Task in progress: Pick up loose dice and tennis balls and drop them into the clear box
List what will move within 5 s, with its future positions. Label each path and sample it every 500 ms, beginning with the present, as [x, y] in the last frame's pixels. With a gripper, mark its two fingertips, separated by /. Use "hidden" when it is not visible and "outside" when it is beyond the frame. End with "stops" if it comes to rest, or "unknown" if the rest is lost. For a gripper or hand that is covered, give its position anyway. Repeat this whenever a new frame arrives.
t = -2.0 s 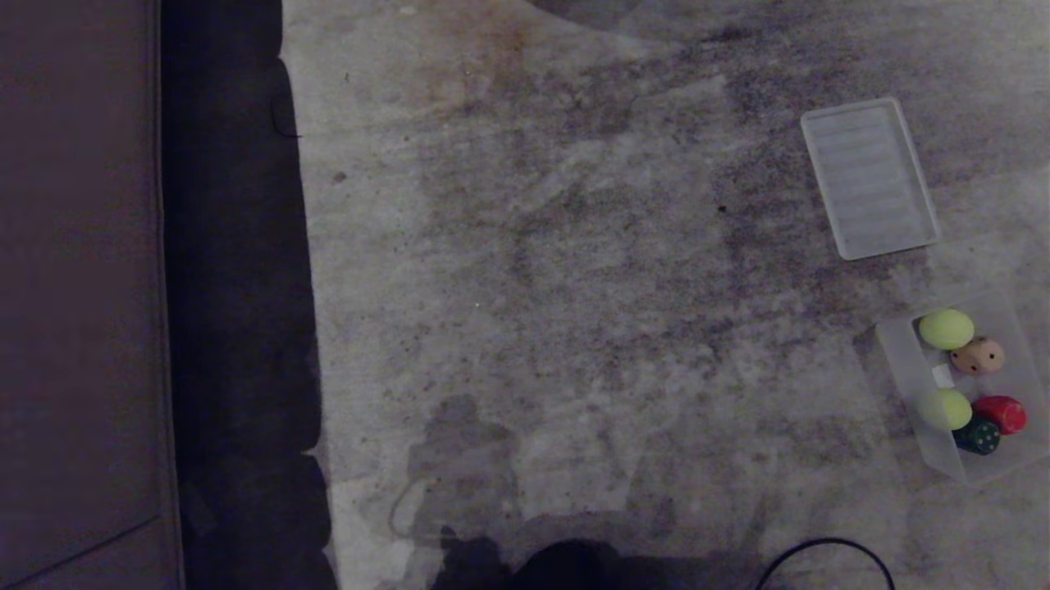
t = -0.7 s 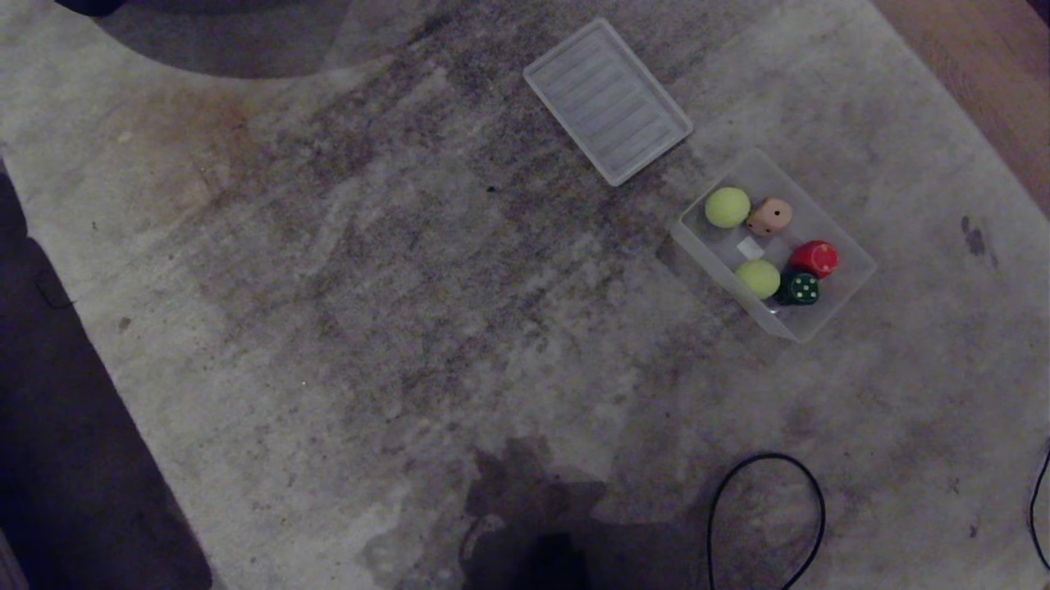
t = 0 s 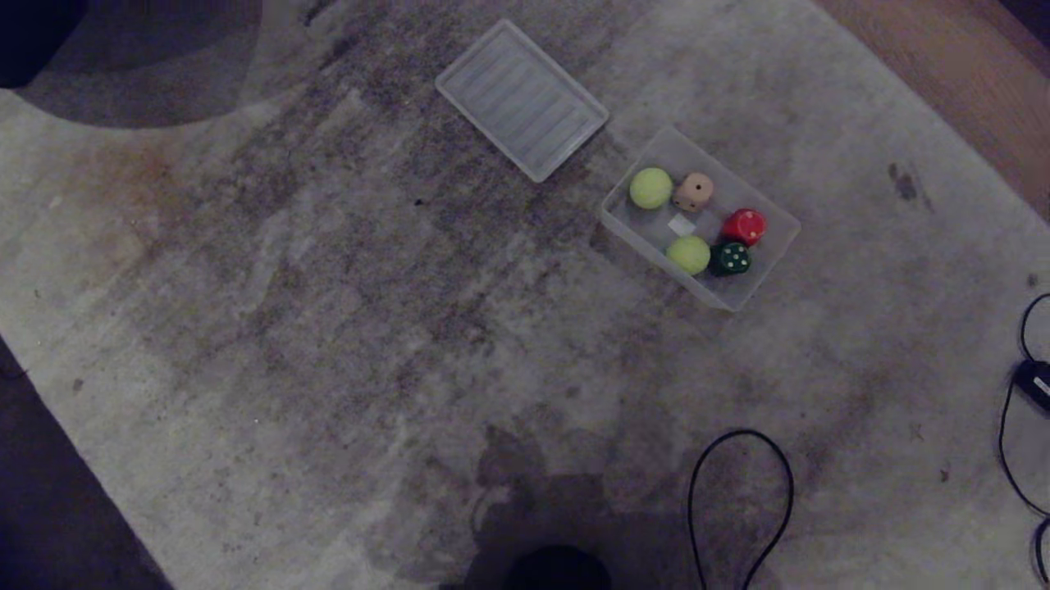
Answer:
yellow die: hidden hidden hidden hidden [956, 416] [857, 360] [747, 299] [708, 273] [699, 265] stops
clear plastic lid: [522, 100] [509, 118] [509, 144] stops
clear plastic box: [699, 220] [689, 236] [692, 269] stops
tennis ball: [651, 188] [639, 205] [641, 234] stops
tennis ball: [687, 256] [679, 272] [681, 303] stops
pink die: [694, 192] [684, 208] [686, 238] [686, 238] [686, 238] [686, 238] [686, 238] [682, 233] stops
red die: [745, 228] [734, 242] [737, 272] stops
dark green die: [730, 257] [720, 273] [724, 305] stops
robot's right gripper: outside outside outside outside [996, 462]/[1047, 472] [822, 324]/[860, 335] [731, 287]/[761, 294] [715, 276]/[762, 286] [764, 303]/[799, 309] [887, 420]/[889, 420] [1002, 576]/[1004, 576]

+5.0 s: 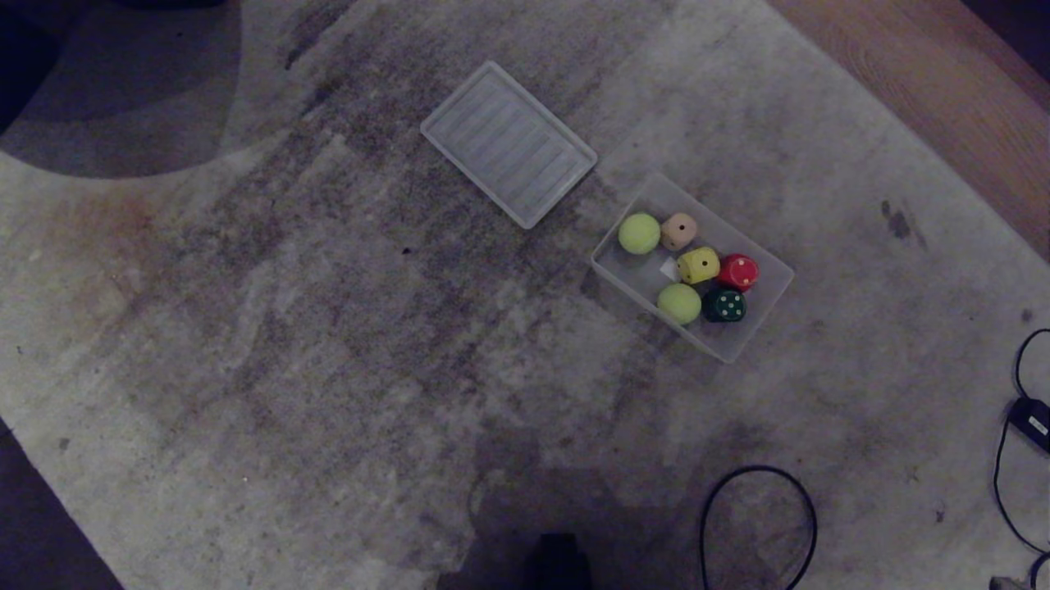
yellow die: [699, 265] [699, 265] [699, 265] [699, 265] [699, 265] [688, 282] [676, 305] [666, 328] [659, 351] [654, 375] [650, 398]
clear plastic lid: [509, 144] [509, 144] [509, 144] [509, 144] [509, 144] [510, 172] [513, 207] [515, 239] [517, 271] [519, 300] [520, 327]
clear plastic box: [692, 269] [692, 269] [692, 269] [692, 269] [692, 269] [682, 286] [671, 308] [661, 331] [654, 354] [648, 379] [644, 402]
tennis ball: [640, 234] [640, 234] [640, 234] [640, 234] [640, 234] [632, 253] [625, 278] [618, 303] [613, 328] [609, 352] [607, 377]
tennis ball: [679, 305] [679, 305] [679, 305] [679, 305] [679, 305] [670, 319] [662, 338] [655, 360] [649, 381] [645, 403] [640, 425]
pink die: [679, 231] [679, 231] [679, 231] [679, 231] [679, 231] [668, 251] [658, 277] [650, 302] [642, 326] [636, 351] [634, 375]
red die: [738, 272] [738, 272] [738, 272] [738, 272] [738, 272] [726, 289] [711, 310] [701, 333] [690, 356] [684, 380] [678, 402]
dark green die: [724, 305] [724, 305] [724, 305] [724, 305] [724, 305] [713, 320] [701, 340] [691, 361] [683, 382] [677, 405] [673, 427]
robot's right gripper: [1002, 576]/[1004, 576] outside outside stops

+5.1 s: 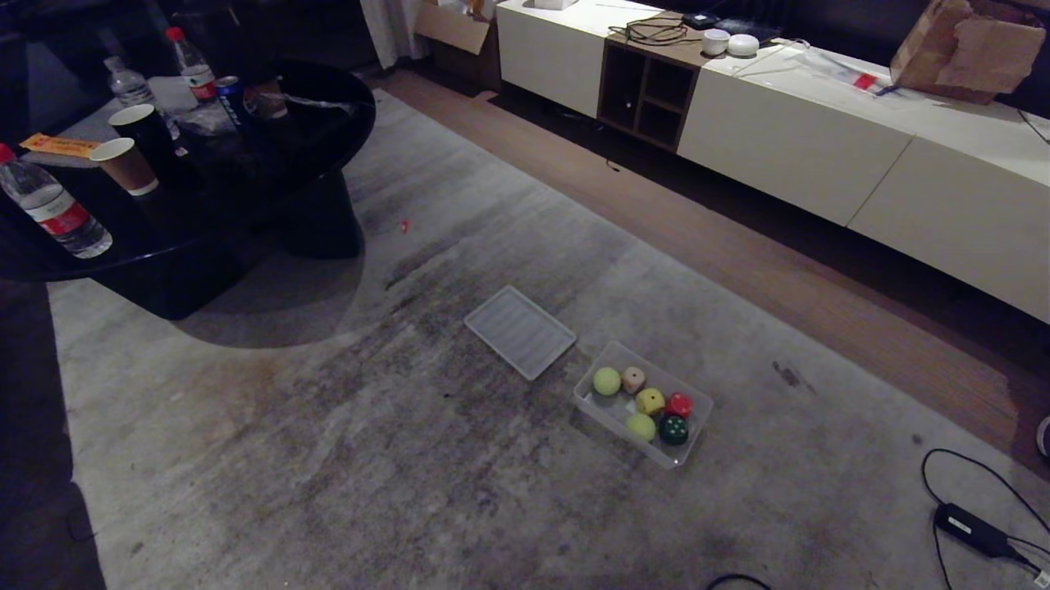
yellow die: [650, 402] [682, 428] [714, 455] [732, 461] [740, 455] [744, 460] [756, 489] [774, 530] [812, 557] hidden hidden
clear plastic lid: [520, 331] [557, 347] [594, 364] [611, 365] [615, 355] [616, 358] [621, 379] [630, 404] [679, 420] [769, 455] [784, 480]
clear plastic box: [643, 405] [676, 431] [709, 457] [727, 463] [736, 456] [739, 462] [751, 492] [769, 533] [818, 563] [904, 588] [894, 588]
tennis ball: [607, 380] [640, 403] [673, 425] [690, 430] [696, 422] [699, 427] [708, 454] [723, 488] [774, 519] [864, 582] [871, 588]
tennis ball: [640, 428] [671, 453] [703, 478] [720, 484] [727, 478] [731, 484] [743, 517] [761, 561] [796, 583] hidden hidden
pink die: [633, 379] [666, 404] [699, 429] [717, 435] [724, 429] [727, 433] [738, 460] [756, 497] [794, 521] hidden hidden
red die: [678, 405] [710, 435] [743, 465] [762, 474] [771, 468] [775, 473] [789, 502] [810, 545] [850, 575] hidden hidden
dark green die: [673, 429] [703, 458] [734, 487] [753, 495] [763, 489] [767, 495] [781, 528] [800, 572] [833, 588] hidden hidden

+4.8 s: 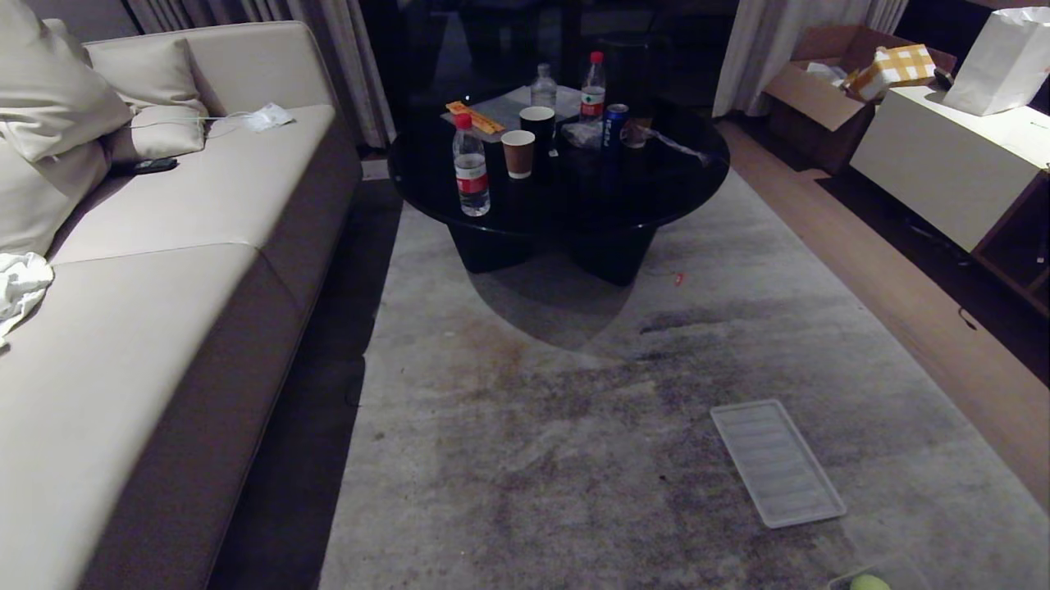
yellow die: hidden hidden hidden hidden hidden [800, 578] [759, 545] [747, 511] [740, 487] [745, 466] [751, 445]
clear plastic lid: [776, 462] [797, 506] [814, 551] [786, 539] [696, 492] [620, 468] [586, 452] [582, 427] [579, 406] [580, 383] [582, 358]
clear plastic box: [894, 588] hidden hidden hidden [850, 588] [793, 578] [752, 547] [741, 515] [733, 492] [738, 472] [745, 452]
tennis ball: [871, 588] hidden hidden hidden hidden [740, 552] [701, 518] [692, 487] [687, 464] [691, 442] [696, 420]
tennis ball: hidden hidden hidden hidden hidden hidden [754, 577] [744, 549] [737, 523] [739, 501] [744, 481]
pink die: hidden hidden hidden hidden hidden [775, 552] [732, 514] [722, 484] [715, 461] [720, 438] [727, 417]
red die: hidden hidden hidden hidden hidden hidden [794, 549] [780, 516] [771, 490] [777, 469] [784, 449]
dark green die: hidden hidden hidden hidden hidden hidden [792, 576] [781, 547] [773, 521] [776, 500] [782, 480]

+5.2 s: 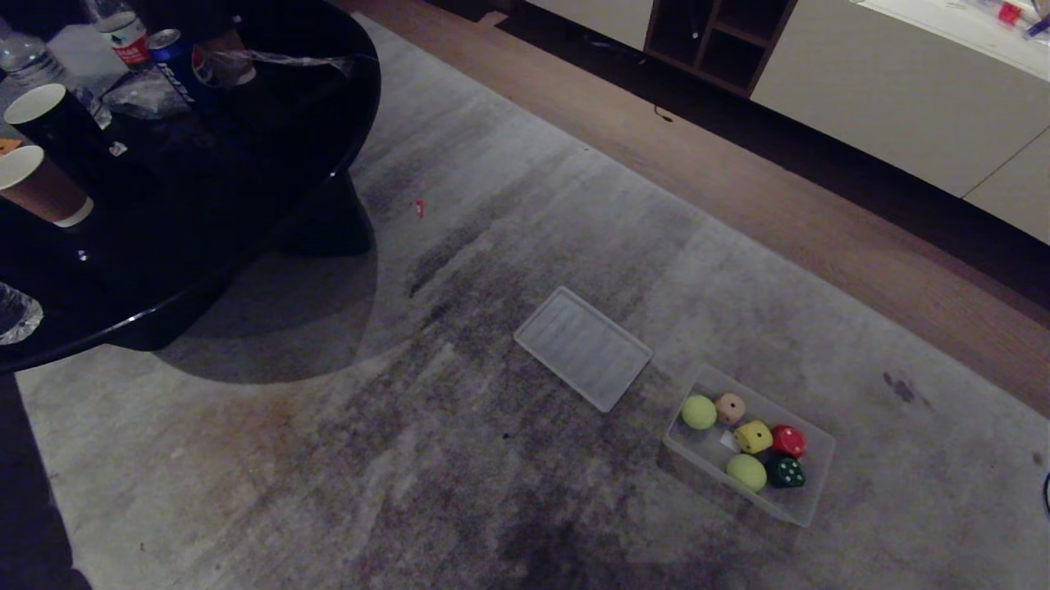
yellow die: [753, 436] [761, 418] [773, 399] [784, 384] [789, 380] [789, 380] [789, 380] [789, 380] [789, 380] hidden hidden
clear plastic lid: [582, 347] [585, 324] [588, 298] [591, 275] stops
clear plastic box: [748, 444] [757, 426] [768, 409] [779, 392] stops
tennis ball: [699, 411] [705, 391] [715, 373] [725, 356] [728, 351] [728, 351] [728, 351] [728, 351] [728, 351] hidden hidden
tennis ball: [746, 474] [753, 455] [762, 438] [772, 423] stops
pink die: [730, 408] [739, 388] [750, 369] [762, 351] [766, 346] [766, 346] [766, 346] [766, 346] hidden hidden hidden
red die: [787, 441] [797, 422] [810, 404] [823, 389] [829, 385] [829, 385] [829, 385] [829, 385] hidden hidden hidden
dark green die: [784, 472] [793, 454] [803, 436] [815, 422] stops
robot's right gripper: outside outside outside outside outside [1046, 474]/[1048, 474] [821, 323]/[823, 323] [697, 308]/[706, 310] [653, 319]/[690, 330] [640, 328]/[686, 345] [633, 332]/[681, 352]

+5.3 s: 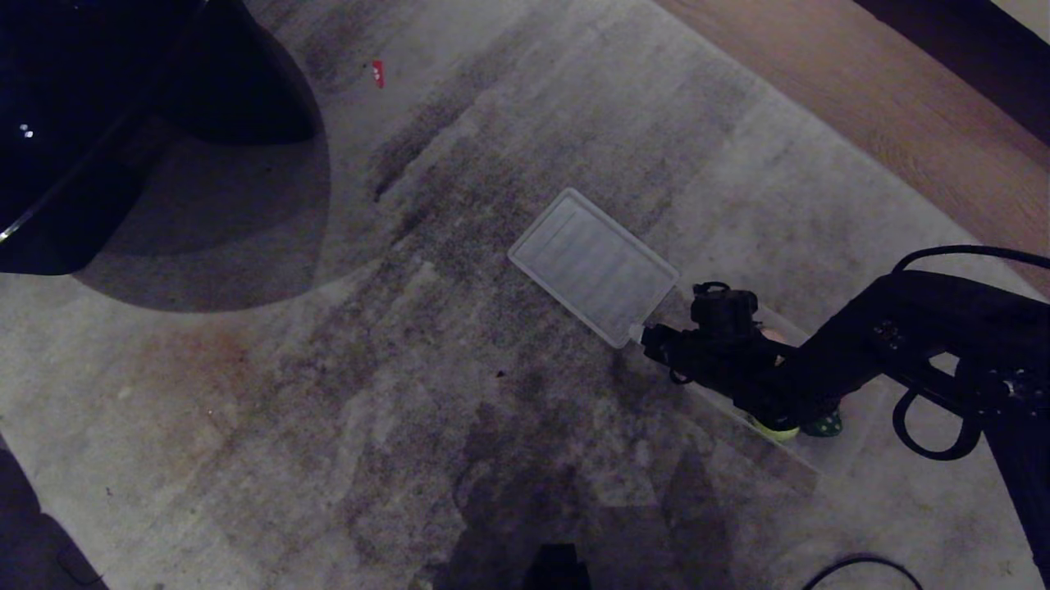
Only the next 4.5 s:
clear plastic lid: [592, 267] [592, 268] [591, 273] [590, 285] [601, 300] [606, 310] [605, 311] [606, 312] [609, 308] [620, 261]
clear plastic box: [783, 387] [787, 389] [789, 392] [790, 393] [796, 399] stops
tennis ball: [776, 420] [778, 422] [779, 423] [782, 425] [797, 433] [806, 438] stops
robot's right gripper: [634, 330]/[683, 350] [635, 327]/[678, 346] [652, 333]/[663, 337] [658, 338]/[659, 338] [676, 342]/[677, 342] [679, 346]/[680, 346] [659, 347]/[691, 351] [675, 350]/[676, 350] [678, 344]/[680, 344] [703, 295]/[705, 295]

